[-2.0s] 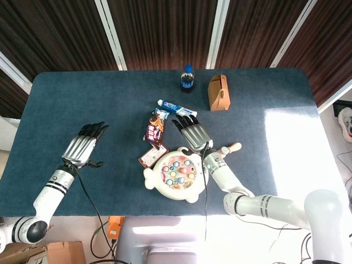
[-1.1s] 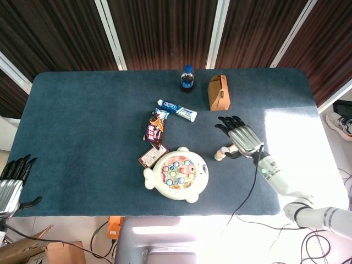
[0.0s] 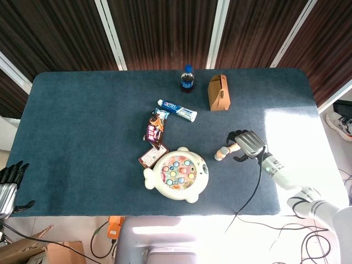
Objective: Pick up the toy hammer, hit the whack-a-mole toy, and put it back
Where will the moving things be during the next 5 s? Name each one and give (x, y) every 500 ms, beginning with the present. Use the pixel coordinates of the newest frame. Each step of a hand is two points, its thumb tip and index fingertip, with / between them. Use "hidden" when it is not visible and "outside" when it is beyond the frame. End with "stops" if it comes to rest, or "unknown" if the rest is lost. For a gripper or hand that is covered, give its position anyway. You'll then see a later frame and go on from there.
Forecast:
peach toy hammer: (228, 151) (228, 151) (228, 151) (228, 151) (228, 151) (228, 151) (228, 150) (228, 150) (226, 147) (212, 150) (195, 163)
left robot hand: (34, 201)/(29, 164) (33, 201)/(28, 164) (32, 203)/(27, 165) (30, 205)/(26, 167) (30, 205)/(26, 167) (30, 205)/(25, 167) (29, 206)/(24, 168) (27, 206)/(23, 168) (28, 206)/(24, 168) (27, 206)/(22, 168) (24, 207)/(18, 169)
right robot hand: (233, 157)/(227, 142) (229, 156)/(225, 145) (228, 154)/(225, 146) (228, 154)/(225, 146) (228, 154)/(225, 146) (227, 153)/(225, 146) (227, 153)/(224, 145) (226, 153)/(224, 145) (225, 150)/(223, 141) (207, 152)/(202, 143) (187, 165)/(180, 155)

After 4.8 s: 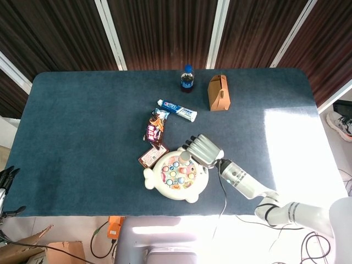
peach toy hammer: (198, 156) (191, 174) (193, 174) (194, 174) (199, 162) (199, 164) (201, 162) (219, 156) (234, 151) (237, 152) (238, 152)
right robot hand: (190, 158)/(183, 147) (183, 176)/(174, 167) (184, 177)/(177, 168) (186, 177)/(178, 168) (191, 164)/(183, 154) (191, 166)/(184, 156) (194, 164)/(186, 153) (214, 159)/(209, 149) (232, 155)/(228, 145) (234, 155)/(231, 145) (235, 155)/(232, 146)

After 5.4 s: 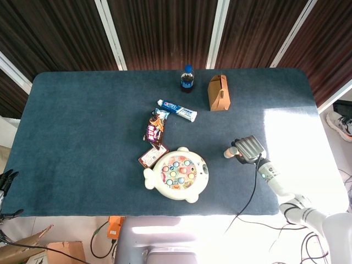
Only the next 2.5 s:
right robot hand: (235, 155)/(233, 146) (236, 155)/(233, 146) (237, 155)/(233, 146) (238, 155)/(233, 146) (240, 156)/(234, 143) (247, 159)/(239, 134)

